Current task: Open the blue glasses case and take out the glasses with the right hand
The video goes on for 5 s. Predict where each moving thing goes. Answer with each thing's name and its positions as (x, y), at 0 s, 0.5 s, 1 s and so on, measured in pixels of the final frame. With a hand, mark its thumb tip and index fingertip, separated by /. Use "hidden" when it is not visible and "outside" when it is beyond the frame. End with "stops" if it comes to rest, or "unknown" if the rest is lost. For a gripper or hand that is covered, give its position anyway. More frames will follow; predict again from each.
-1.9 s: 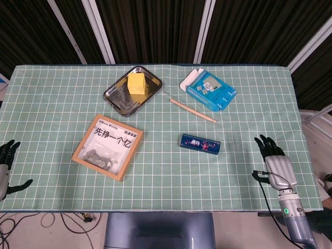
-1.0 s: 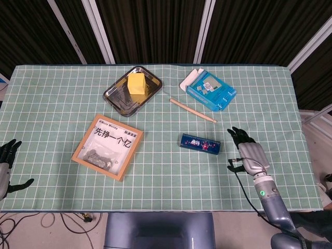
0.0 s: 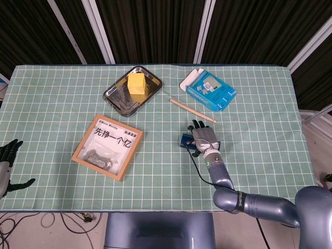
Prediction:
right robot hand: (192, 155)/(188, 128) (189, 159)/(185, 134) (189, 155)/(184, 134) (188, 152)/(184, 135) (188, 151)/(184, 136) (188, 150)/(185, 136) (189, 149)/(185, 136) (190, 146)/(186, 135) (192, 140)/(189, 129) (190, 132)/(185, 113) (198, 146)/(193, 124)

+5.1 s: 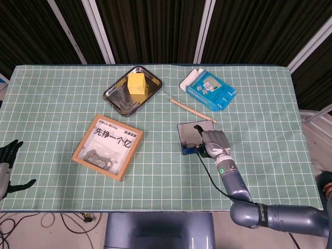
blue glasses case: (199, 137) (199, 137) (199, 137) (195, 144) (197, 153) (204, 160) (212, 163) (218, 164) (222, 161) stops
thin-framed glasses: (199, 145) (199, 145) (199, 145) (198, 151) (205, 157) (212, 158) (218, 158) (220, 156) (222, 154) stops
right robot hand: (199, 148)/(195, 127) (201, 159)/(197, 139) (194, 163)/(188, 145) (195, 170)/(188, 155) (206, 177)/(202, 164) (222, 176)/(218, 164) (233, 174)/(229, 161) (237, 170)/(233, 157) (235, 161)/(232, 149) (233, 161)/(231, 142) (230, 152)/(228, 139)

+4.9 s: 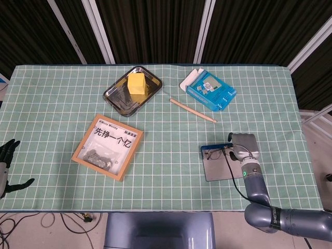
blue glasses case: (222, 161) (222, 161) (222, 161) (222, 161) (222, 162) (222, 163) (221, 163) (219, 162) (213, 156) (206, 149) (204, 143)
thin-framed glasses: (222, 154) (222, 154) (222, 154) (222, 154) (222, 155) (222, 155) (221, 155) (218, 154) (213, 148) (206, 141) (204, 135)
right robot hand: (231, 153)/(229, 139) (226, 152)/(225, 141) (222, 151)/(221, 143) (224, 151)/(223, 143) (224, 151)/(223, 144) (224, 151)/(223, 144) (224, 152)/(223, 144) (222, 150)/(220, 143) (216, 145)/(215, 137) (210, 138)/(209, 131) (208, 133)/(207, 126)

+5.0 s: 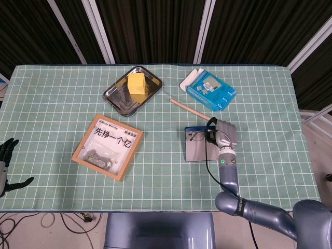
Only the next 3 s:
blue glasses case: (204, 143) (205, 140) (205, 139) (205, 138) (204, 130) (206, 122) (206, 121)
thin-framed glasses: (204, 135) (205, 135) (205, 146) (208, 159) (208, 162) stops
right robot hand: (208, 133)/(207, 126) (209, 131)/(209, 122) (209, 130)/(209, 122) (209, 129)/(209, 121) (207, 122)/(208, 113) (209, 114)/(212, 97) (207, 121)/(212, 94)

